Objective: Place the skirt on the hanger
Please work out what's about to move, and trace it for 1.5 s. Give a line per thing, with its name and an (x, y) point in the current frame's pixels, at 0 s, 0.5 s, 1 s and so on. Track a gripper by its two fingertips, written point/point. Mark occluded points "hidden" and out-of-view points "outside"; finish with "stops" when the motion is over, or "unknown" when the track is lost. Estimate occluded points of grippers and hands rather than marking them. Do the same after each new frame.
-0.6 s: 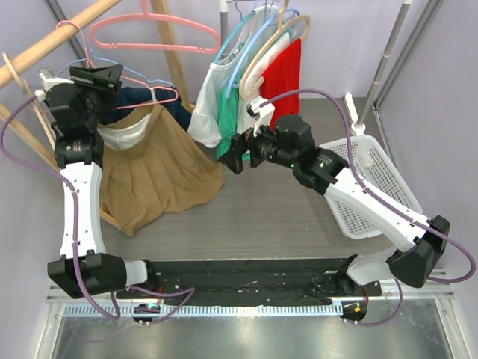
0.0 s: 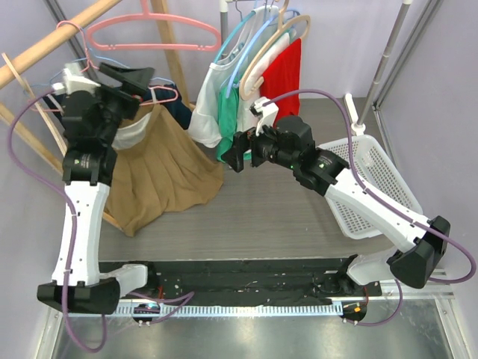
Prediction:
robot's left gripper: (143, 90)/(152, 69) (199, 130)/(225, 125) (185, 172)/(214, 170) (180, 181)/(208, 178)
robot's right gripper: (223, 155)/(245, 143) (261, 137)/(287, 134) (280, 159)/(306, 159) (284, 167)/(309, 168)

